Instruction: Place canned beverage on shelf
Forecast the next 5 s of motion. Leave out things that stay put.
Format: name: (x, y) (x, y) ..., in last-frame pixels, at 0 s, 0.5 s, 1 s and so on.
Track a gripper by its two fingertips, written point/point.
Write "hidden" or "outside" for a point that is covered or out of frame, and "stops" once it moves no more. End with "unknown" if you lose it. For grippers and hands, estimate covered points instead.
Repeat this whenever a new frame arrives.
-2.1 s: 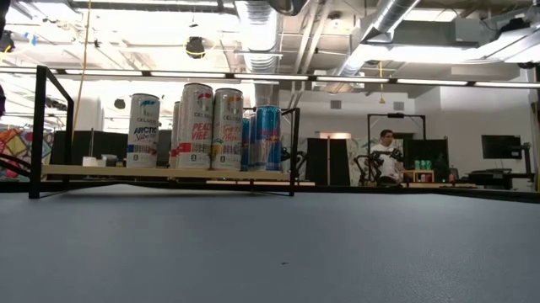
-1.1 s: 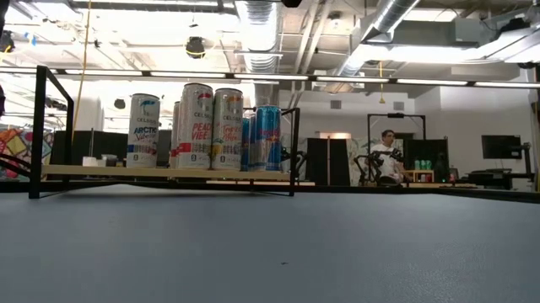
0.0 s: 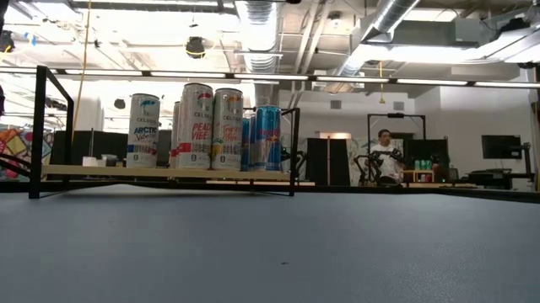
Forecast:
white Celsius Arctic Vibe can: hidden (310, 4) (311, 11) (312, 7) (306, 11) (300, 14) (294, 20) (291, 22) (290, 23) (292, 24) (304, 24)
left gripper: outside outside outside outside outside (321, 8)/(283, 5) (316, 19)/(275, 13) (313, 22)/(272, 16) (311, 23)/(271, 17) (306, 23)/(269, 16) (285, 23)/(257, 11)

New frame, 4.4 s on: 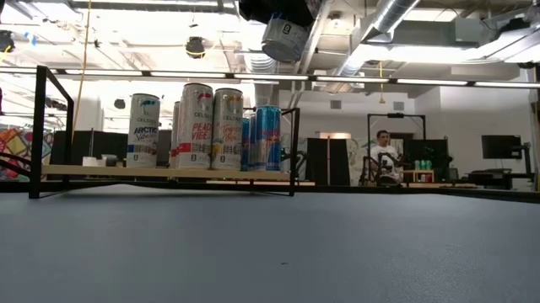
white Celsius Arctic Vibe can: (289, 24) (301, 24) (314, 24) (326, 24) (263, 35) (219, 61) (284, 105) (280, 111) (281, 114) (278, 131) (278, 135)
left gripper: (310, 24)/(271, 18) (289, 23)/(259, 12) (268, 22)/(248, 6) (246, 21)/(236, 0) outside outside outside outside outside outside outside
right gripper: outside outside outside outside outside (230, 8)/(245, 10) (284, 56)/(272, 52) (278, 66)/(267, 60) (279, 69)/(269, 63) (269, 22)/(262, 33) outside

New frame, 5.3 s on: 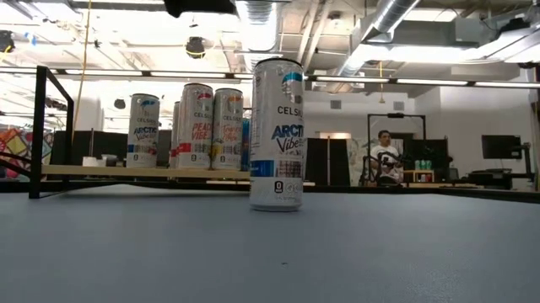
white Celsius Arctic Vibe can: (278, 135) (278, 135) (278, 135) (271, 123) (259, 104) (193, 82) (145, 83) (149, 96) (142, 119) (141, 123) (143, 125)
left gripper: (246, 0)/(236, 13) (294, 28)/(275, 49) (302, 49)/(270, 63) (296, 51)/(260, 61) (281, 39)/(246, 49) (212, 27)/(181, 34) (162, 41)/(135, 44) (165, 59)/(140, 61) (157, 84)/(134, 83) (156, 90)/(133, 88) (160, 94)/(136, 92)

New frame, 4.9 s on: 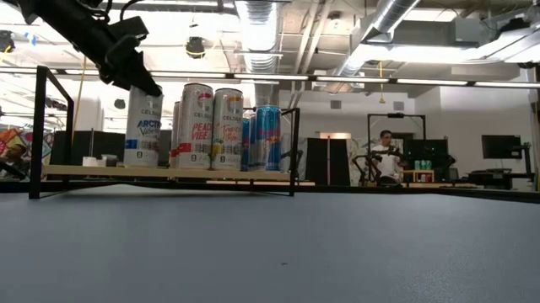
white Celsius Arctic Vibe can: hidden hidden hidden hidden hidden hidden hidden hidden hidden (533, 151) (410, 84)
left gripper: (159, 94)/(136, 92) (160, 94)/(136, 92) (161, 72)/(139, 71) (162, 38)/(145, 36) (166, 18)/(152, 16) (174, 18)/(167, 27) (176, 8)/(179, 35) (176, 8)/(179, 34) (176, 6)/(178, 34) (173, 2)/(178, 34) (193, 21)/(183, 26)

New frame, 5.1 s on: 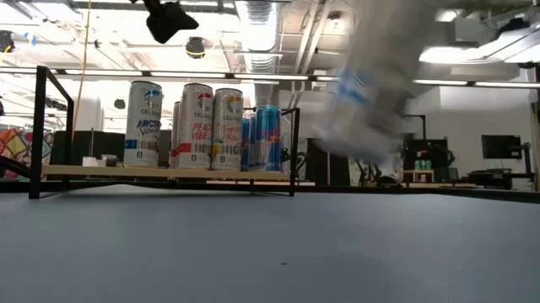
white Celsius Arctic Vibe can: (380, 67) hidden hidden hidden hidden hidden hidden (401, 174) (402, 183) (409, 189) (409, 189)

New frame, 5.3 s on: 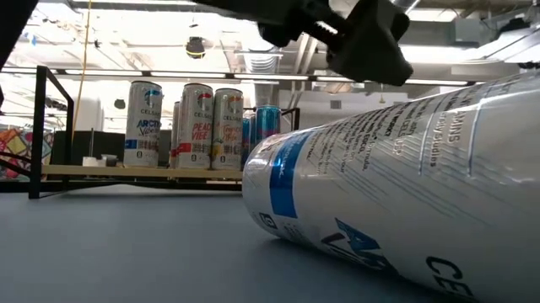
white Celsius Arctic Vibe can: (409, 189) (409, 189) (411, 190) (412, 191) (416, 163) hidden hidden (250, 5) stops

